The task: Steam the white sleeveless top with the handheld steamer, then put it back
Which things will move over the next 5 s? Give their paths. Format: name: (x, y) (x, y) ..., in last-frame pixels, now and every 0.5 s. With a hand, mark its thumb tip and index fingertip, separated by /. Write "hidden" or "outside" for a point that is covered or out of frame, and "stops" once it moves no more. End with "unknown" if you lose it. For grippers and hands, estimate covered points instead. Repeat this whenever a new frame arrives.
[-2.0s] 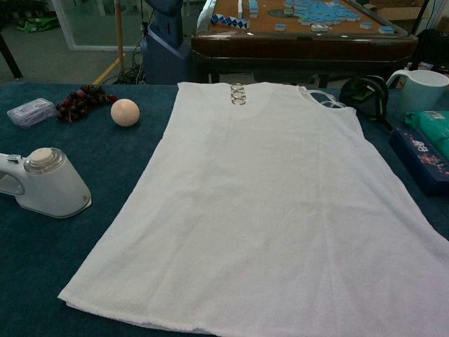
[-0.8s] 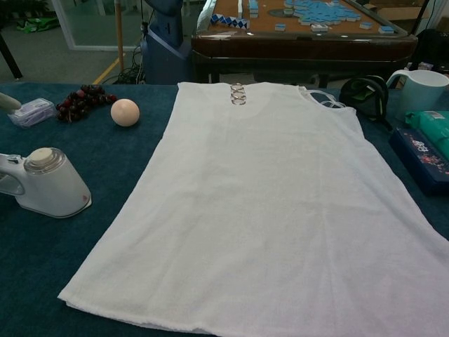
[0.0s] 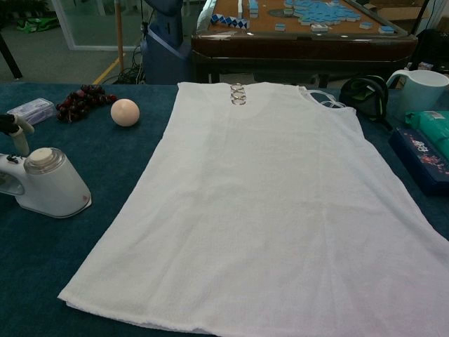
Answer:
white handheld steamer: (37, 181) (37, 181) (38, 180) (46, 177) (53, 168) (60, 158) (86, 149) (127, 154) (161, 167) (174, 170) (181, 171)
left robot hand: (0, 181)/(27, 155) (0, 183)/(25, 161) (4, 183)/(21, 163) (27, 180)/(32, 159) (36, 172)/(39, 151) (49, 165)/(48, 141) (76, 155)/(73, 131) (120, 158)/(118, 132) (155, 169)/(153, 143) (169, 170)/(167, 145) (176, 171)/(173, 146)
right robot hand: outside outside outside outside outside outside outside (442, 213)/(418, 131) (408, 284)/(341, 195) (381, 301)/(321, 223) (363, 283)/(310, 238)

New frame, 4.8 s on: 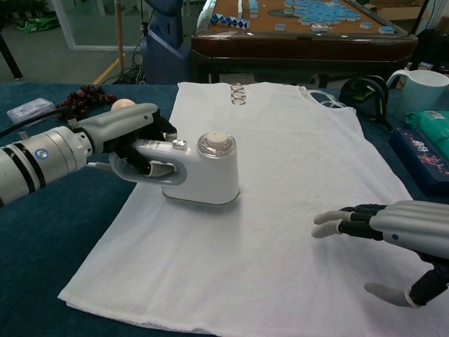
white handheld steamer: (180, 168) (182, 175) (189, 184) (199, 192) (190, 195) (189, 197) (197, 182) (201, 180) (201, 188) (200, 192) (196, 179)
left robot hand: (175, 168)/(173, 143) (177, 176)/(175, 151) (183, 185)/(181, 160) (193, 192)/(191, 167) (183, 194)/(181, 169) (182, 196)/(181, 171) (191, 181)/(189, 158) (195, 179)/(192, 154) (195, 186)/(193, 161) (193, 190)/(191, 165) (190, 178)/(188, 155)
right robot hand: (365, 286)/(312, 234) (360, 280)/(307, 243) (357, 280)/(304, 255) (359, 288)/(304, 262) (361, 292)/(305, 266) (364, 297)/(307, 269) (367, 304)/(307, 276) (365, 290)/(307, 262) (365, 279)/(308, 250) (372, 282)/(312, 252) (374, 284)/(313, 253)

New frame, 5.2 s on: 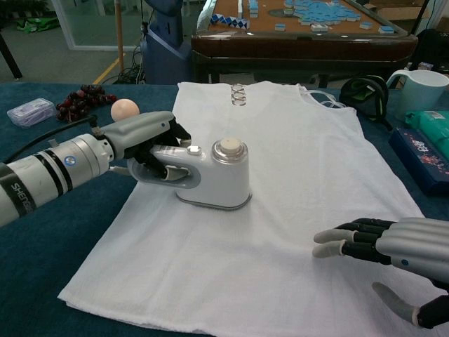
white handheld steamer: (194, 173) (199, 191) (201, 201) (203, 194) (201, 203) (207, 214) (216, 215) (203, 199) (178, 189) (145, 164) (85, 150)
left robot hand: (189, 172)/(186, 149) (192, 190)/(190, 165) (194, 200)/(193, 175) (192, 190)/(194, 168) (190, 198)/(192, 174) (194, 209)/(197, 183) (203, 209)/(207, 184) (192, 194)/(195, 170) (168, 184)/(169, 160) (136, 163)/(136, 138) (76, 150)/(75, 126)
right robot hand: (373, 284)/(313, 253) (375, 289)/(314, 258) (375, 293)/(314, 263) (375, 294)/(315, 265) (376, 297)/(315, 266) (379, 301)/(317, 270) (384, 303)/(320, 272) (383, 303)/(319, 272) (381, 303)/(317, 272) (380, 303)/(315, 271) (375, 302)/(311, 271)

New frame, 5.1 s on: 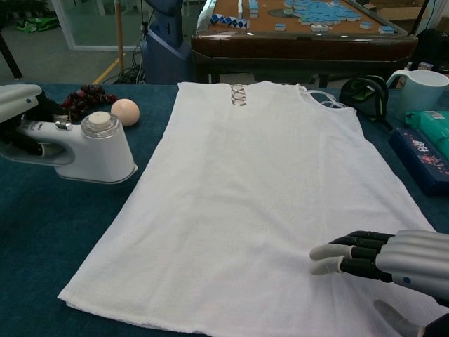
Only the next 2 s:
white handheld steamer: (72, 147) (57, 159) (56, 165) stops
left robot hand: (63, 148)/(61, 124) (48, 162)/(48, 138) (40, 170)/(59, 143) (28, 173)/(48, 131) outside
right robot hand: (374, 302)/(309, 271) (372, 300)/(309, 270) (372, 299)/(308, 267) (371, 292)/(307, 261) (417, 231)/(358, 181)

